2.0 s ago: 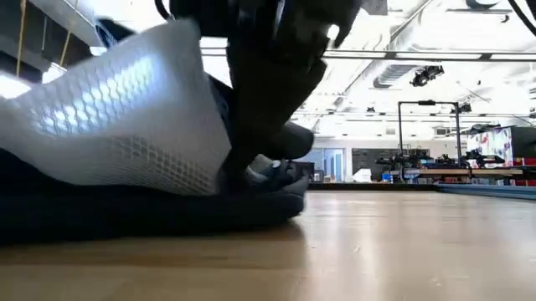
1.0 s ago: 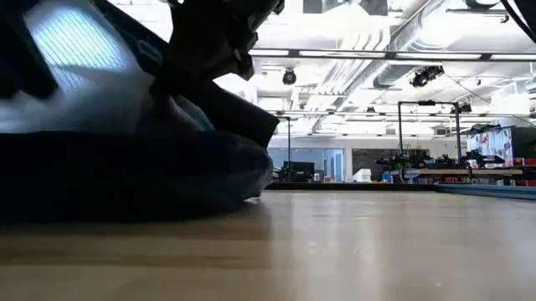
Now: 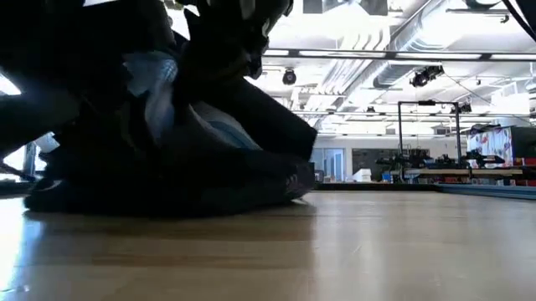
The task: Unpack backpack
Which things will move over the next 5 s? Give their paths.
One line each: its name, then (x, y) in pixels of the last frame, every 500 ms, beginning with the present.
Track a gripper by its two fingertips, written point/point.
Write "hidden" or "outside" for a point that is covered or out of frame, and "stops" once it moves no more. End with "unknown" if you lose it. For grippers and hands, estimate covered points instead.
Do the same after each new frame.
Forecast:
black zippered bag with blue lining: (170, 155) (183, 141) (164, 120) (166, 114) (196, 111) (196, 108) (183, 106) (167, 105) (138, 107) (134, 109) (134, 109)
white mesh pouch: (172, 113) (180, 113) (172, 104) (172, 99) hidden hidden hidden hidden hidden hidden hidden
left gripper: (134, 157)/(152, 152) (139, 124)/(155, 116) (127, 42)/(143, 34) (133, 24)/(148, 18) (165, 11)/(178, 4) outside outside outside outside outside outside
right gripper: (178, 115)/(189, 110) (227, 148)/(242, 144) (253, 153)/(268, 149) (259, 147)/(274, 143) (316, 119)/(328, 111) (353, 98)/(339, 87) (341, 83)/(327, 74) (326, 73)/(316, 65) (291, 55)/(282, 46) (264, 29)/(255, 21) outside

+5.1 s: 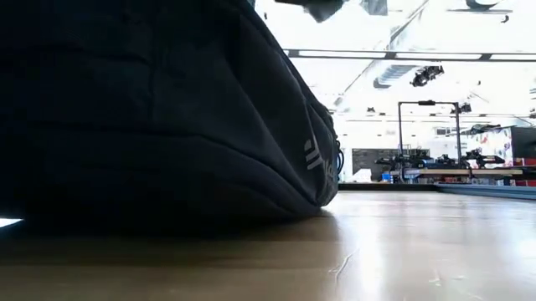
black zippered bag with blue lining: (134, 109) (134, 109) (147, 110) (164, 112) (179, 113) (189, 116) (215, 120) (237, 130) (236, 130) (243, 131) (243, 134)
left gripper: outside outside outside outside (186, 34)/(195, 25) (209, 31)/(219, 21) (247, 37)/(258, 25) outside (130, 96)/(140, 84) (149, 92)/(159, 82) (134, 100)/(147, 87)
right gripper: outside (276, 35)/(266, 27) (286, 45)/(276, 34) (298, 58)/(288, 44) (308, 69)/(297, 52) outside (300, 81)/(293, 61) (341, 121)/(331, 96) (339, 120)/(329, 96) (350, 124)/(339, 99) (353, 125)/(342, 100)

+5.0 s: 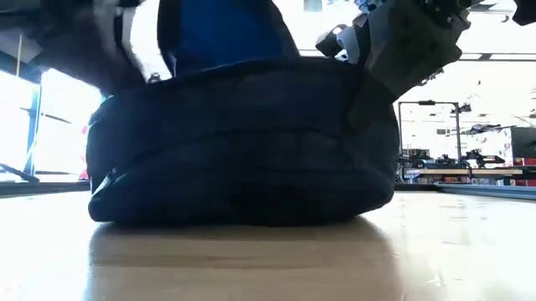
black zippered bag with blue lining: (243, 134) (248, 135) (261, 137) (295, 142) (313, 146) (336, 158) (402, 159) (402, 159) (402, 159) (403, 152) (406, 134)
white mesh pouch: hidden hidden hidden (270, 125) (297, 127) (314, 132) hidden hidden hidden hidden hidden
left gripper: (134, 100)/(147, 87) (119, 90)/(135, 76) outside (172, 26)/(182, 19) (133, 92)/(141, 85) (193, 140)/(217, 128) (235, 58)/(315, 38) (174, 92)/(188, 80) (221, 132)/(235, 112) (252, 140)/(265, 118) (261, 100)/(270, 85)
right gripper: (353, 125)/(342, 100) (368, 125)/(356, 100) (393, 144)/(380, 119) (435, 130)/(420, 116) (421, 36)/(412, 26) (405, 84)/(387, 76) (501, 69)/(493, 64) outside outside outside outside

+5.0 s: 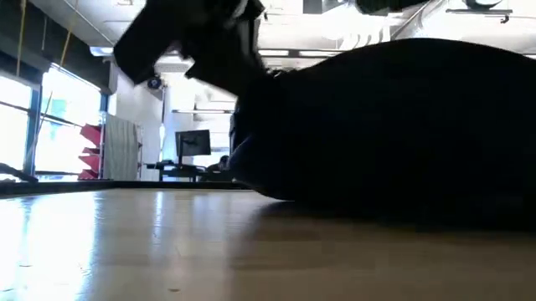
black zippered bag with blue lining: (406, 134) (409, 122) (410, 117) (403, 120) (392, 126) (371, 135) (348, 145) (325, 155) (320, 157) (317, 161) (314, 161)
left gripper: (261, 100)/(270, 85) (275, 76)/(285, 60) (281, 67)/(291, 50) (267, 77)/(277, 61) (243, 95)/(253, 78) (221, 101)/(231, 87) (199, 105)/(209, 93) (178, 108)/(186, 99) (285, 62)/(294, 50) (362, 115)/(361, 94) (358, 121)/(356, 105)
right gripper: outside (295, 25)/(289, 17) (294, 16)/(287, 8) (299, 7)/(293, 2) (310, 1)/(304, 0) (339, 11)/(332, 8) (373, 25)/(365, 19) (407, 38)/(398, 30) (481, 66)/(471, 57) (452, 115)/(448, 105) (448, 91)/(441, 84)

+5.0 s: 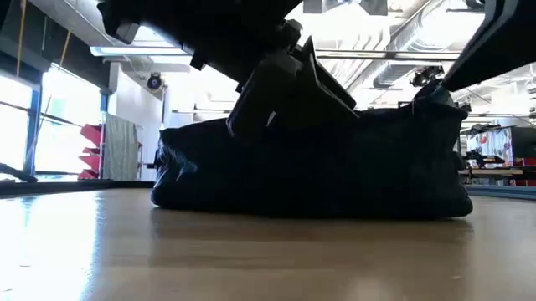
black zippered bag with blue lining: (314, 161) (312, 162) (299, 161) (295, 160) (288, 162) (281, 164) (275, 165) (270, 166) (261, 166) (253, 162) (246, 158)
left gripper: (358, 121)/(356, 105) (360, 124)/(356, 105) (376, 107)/(374, 84) (371, 102)/(371, 79) (360, 115)/(364, 93) (350, 128)/(356, 108) (338, 137)/(346, 122) (310, 140)/(317, 129) (273, 137)/(282, 125) (261, 129)/(270, 116) (249, 120)/(259, 107)
right gripper: (448, 91)/(441, 84) (435, 130)/(431, 113) (427, 111)/(418, 102) (455, 103)/(445, 94) (428, 117)/(419, 107) (401, 130)/(394, 120) (390, 136)/(384, 127) (426, 143)/(420, 135) (449, 153)/(442, 145) (398, 141)/(392, 132) (347, 130)/(341, 118)

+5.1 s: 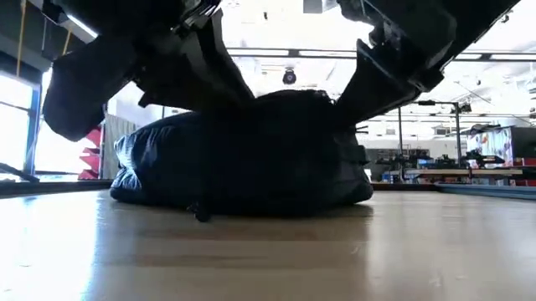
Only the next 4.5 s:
black zippered bag with blue lining: (245, 157) (249, 158) (253, 158) (258, 159) (245, 156) (233, 154) (230, 152) (230, 153) (228, 155) (209, 156)
left gripper: (247, 119)/(256, 105) (234, 122)/(246, 107) (222, 124)/(236, 109) (209, 127)/(226, 110) (180, 123)/(193, 108) (150, 119)/(159, 105) (140, 93)/(151, 76) (219, 110)/(233, 94) (218, 113)/(234, 100) (166, 99)/(180, 85)
right gripper: (337, 128)/(331, 115) (320, 123)/(313, 113) (303, 118)/(296, 110) (286, 114)/(278, 107) (283, 114)/(275, 106) (279, 114)/(272, 104) (248, 77)/(235, 62) (259, 77)/(246, 61) (297, 116)/(286, 106) (337, 140)/(328, 135)

